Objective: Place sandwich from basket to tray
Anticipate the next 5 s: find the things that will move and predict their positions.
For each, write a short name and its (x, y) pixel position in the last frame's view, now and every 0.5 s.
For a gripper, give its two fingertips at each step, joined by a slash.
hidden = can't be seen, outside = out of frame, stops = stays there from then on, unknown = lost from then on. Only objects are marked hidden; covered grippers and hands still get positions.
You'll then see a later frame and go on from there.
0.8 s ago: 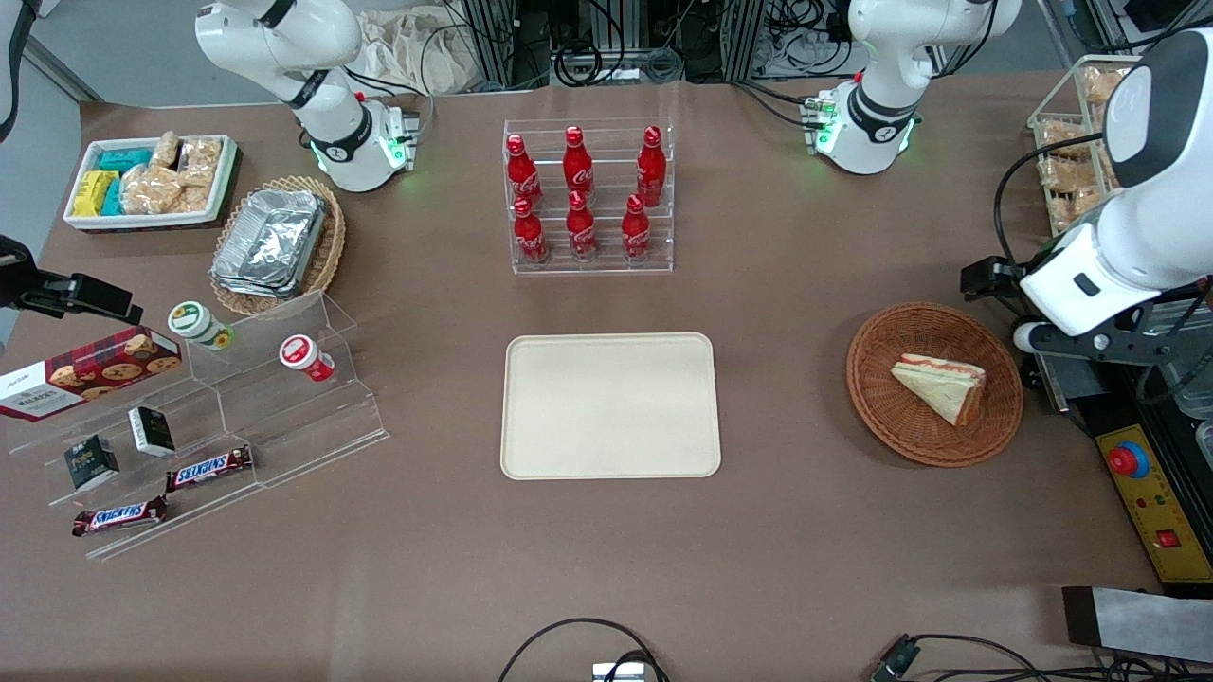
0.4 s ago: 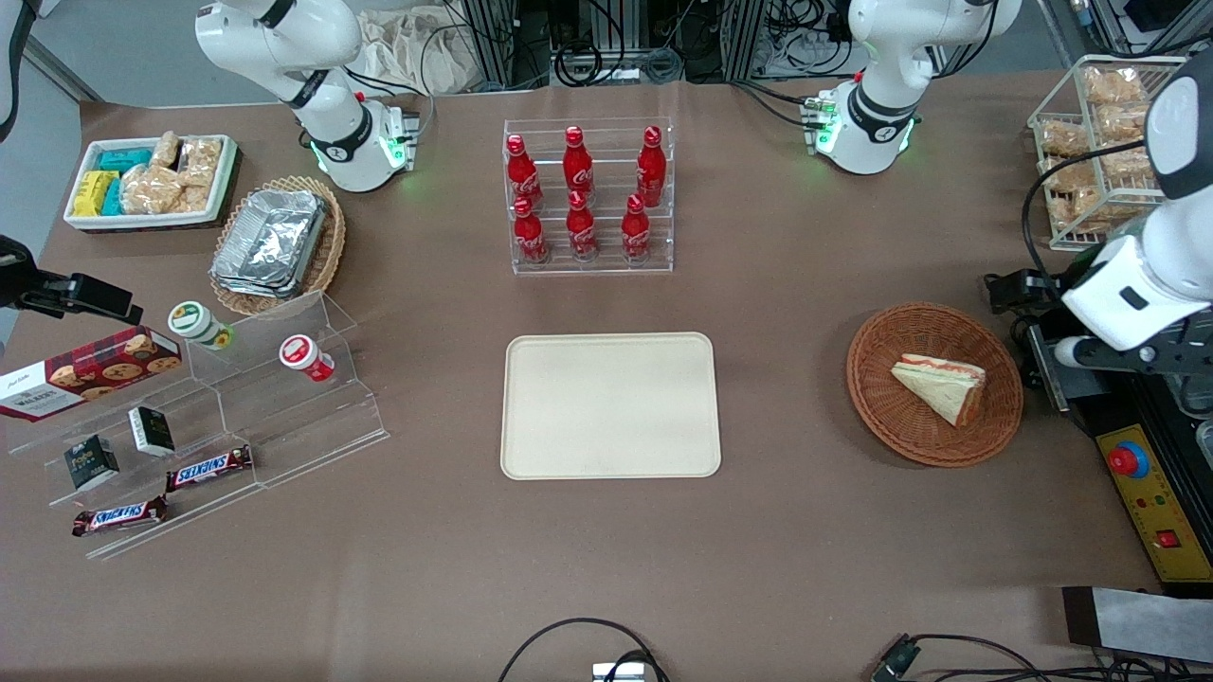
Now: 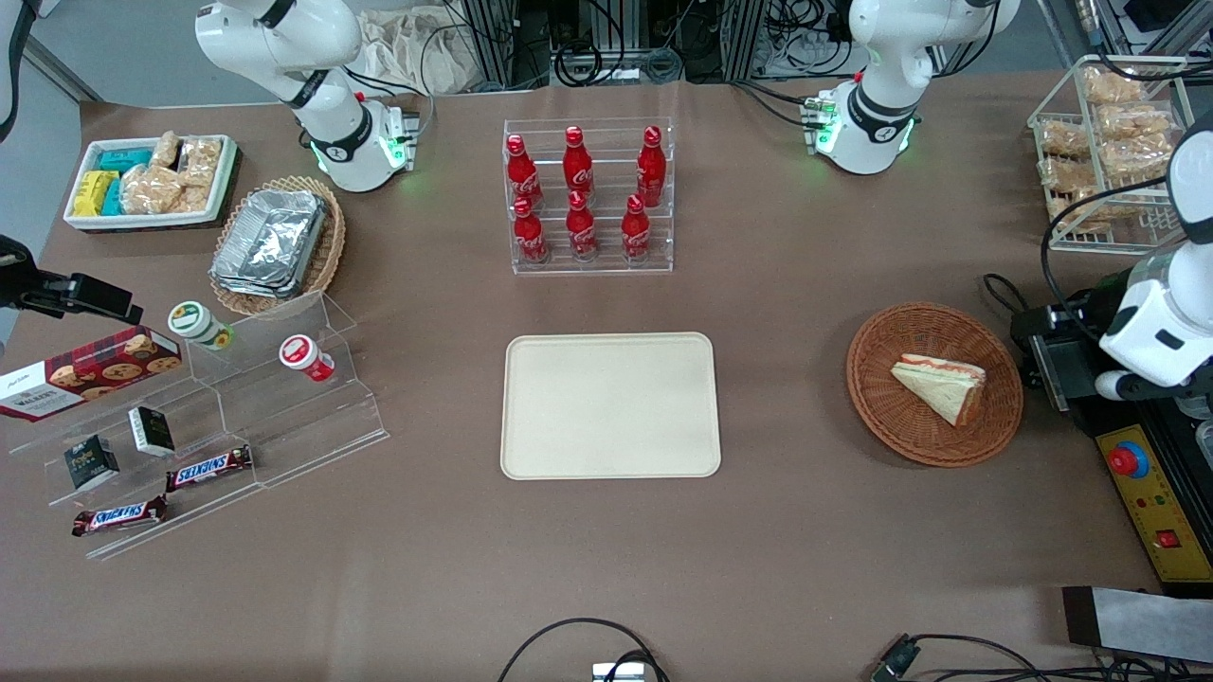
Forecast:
triangular sandwich: (942, 386) (942, 386) (942, 386) (942, 386) (945, 384) (964, 365) (861, 360) (763, 365) (696, 386) (674, 404) (673, 405)
gripper: (1017, 329)/(1089, 320) (981, 381)/(1035, 361) (949, 389)/(992, 364) (946, 399)/(985, 371) (946, 401)/(962, 386) (979, 384)/(991, 376) (916, 361)/(933, 358) (742, 388)/(756, 387) (687, 408)/(701, 407) (663, 418)/(689, 416) (657, 427)/(709, 422)

